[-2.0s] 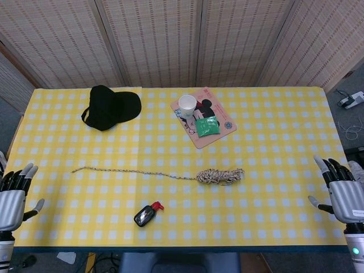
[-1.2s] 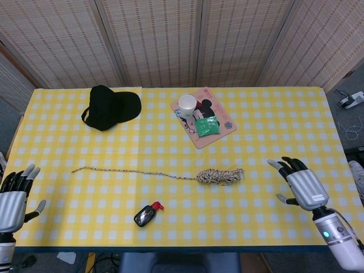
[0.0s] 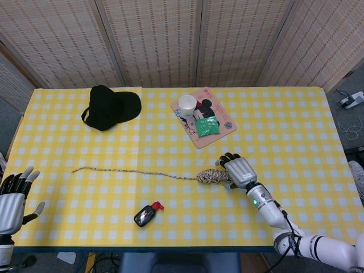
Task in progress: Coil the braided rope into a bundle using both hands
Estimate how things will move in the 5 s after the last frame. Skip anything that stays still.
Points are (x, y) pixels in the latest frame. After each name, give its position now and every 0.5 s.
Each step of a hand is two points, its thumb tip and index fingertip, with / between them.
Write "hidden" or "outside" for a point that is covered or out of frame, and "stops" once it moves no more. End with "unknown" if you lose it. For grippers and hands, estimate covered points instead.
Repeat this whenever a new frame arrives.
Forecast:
braided rope: (201, 176) (201, 176) (201, 176) (202, 177) (201, 173) (203, 166) stops
left robot hand: (43, 202)/(39, 172) (44, 202)/(39, 171) (44, 203)/(39, 172) (46, 201)/(41, 171) (57, 188)/(55, 159) (84, 170)/(88, 151) (100, 167)/(104, 153) (107, 169)/(109, 158) (111, 172)/(113, 163) stops
right robot hand: (225, 184)/(216, 164) (220, 183)/(213, 165) (217, 182)/(212, 168) (217, 182)/(213, 170) (217, 179)/(213, 167) (221, 171)/(215, 157) stops

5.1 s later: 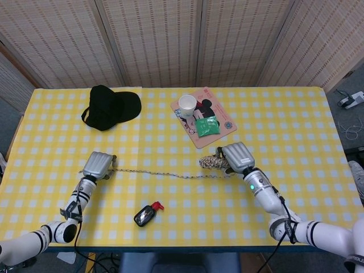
braided rope: (203, 165) (204, 164) (204, 164) (203, 161) (199, 154) (190, 149) (176, 146) (166, 149) (163, 148) (160, 153) (163, 152)
left robot hand: (113, 171)/(115, 165) (114, 171)/(115, 167) (114, 171)/(115, 168) (111, 169)/(112, 165) (111, 162)/(112, 159) (119, 153)/(119, 150) (133, 140)/(134, 136) (154, 131)/(154, 127) (167, 125)/(167, 121) (165, 115)/(165, 110) (149, 108)/(149, 104)
right robot hand: (222, 169)/(217, 156) (222, 169)/(217, 155) (222, 169)/(218, 155) (221, 166)/(217, 152) (214, 159)/(210, 145) (202, 154)/(198, 139) (184, 152)/(180, 136) (172, 155)/(167, 140) (168, 154)/(163, 139) (164, 161)/(158, 146) (169, 161)/(163, 144)

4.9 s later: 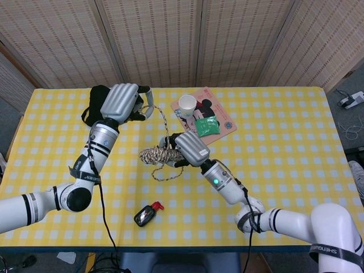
braided rope: (161, 154) (170, 147) (184, 130) (197, 115) (206, 106) (210, 104) (193, 105) (170, 118) (161, 132) (157, 139) (156, 145)
left robot hand: (152, 108)/(152, 104) (136, 108)/(135, 105) (122, 114)/(121, 110) (116, 125)/(116, 121) (115, 134)/(115, 130) (118, 139)/(118, 136) (130, 139)/(131, 136) (152, 138)/(154, 134) (157, 133)/(159, 128) (150, 123)/(151, 119) (140, 117)/(142, 113)
right robot hand: (167, 162)/(160, 146) (177, 158)/(172, 138) (190, 142)/(191, 120) (203, 127)/(206, 104) (213, 116)/(219, 94) (216, 114)/(223, 93) (199, 116)/(203, 94) (174, 127)/(175, 106) (164, 139)/(162, 118) (162, 148)/(157, 127) (164, 155)/(158, 135)

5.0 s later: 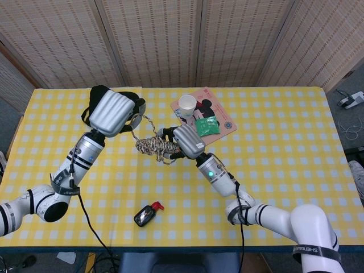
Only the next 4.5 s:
braided rope: (156, 145) (156, 150) (161, 146) (166, 140) (175, 132) (178, 131) (184, 131) (195, 132) (203, 134) (205, 136)
left robot hand: (140, 117)/(142, 113) (129, 112)/(130, 109) (120, 116)/(121, 113) (116, 125)/(116, 122) (111, 131)/(112, 126) (102, 131)/(106, 121) (88, 131)/(91, 111) (68, 136)/(68, 111) (47, 156)/(45, 130) (37, 176)/(33, 149)
right robot hand: (164, 155)/(158, 135) (165, 161)/(156, 141) (170, 158)/(163, 136) (173, 152)/(169, 128) (178, 143)/(178, 119) (182, 141)/(182, 117) (188, 141)/(189, 117) (198, 142)/(197, 118) (206, 144)/(204, 120) (208, 146)/(206, 122)

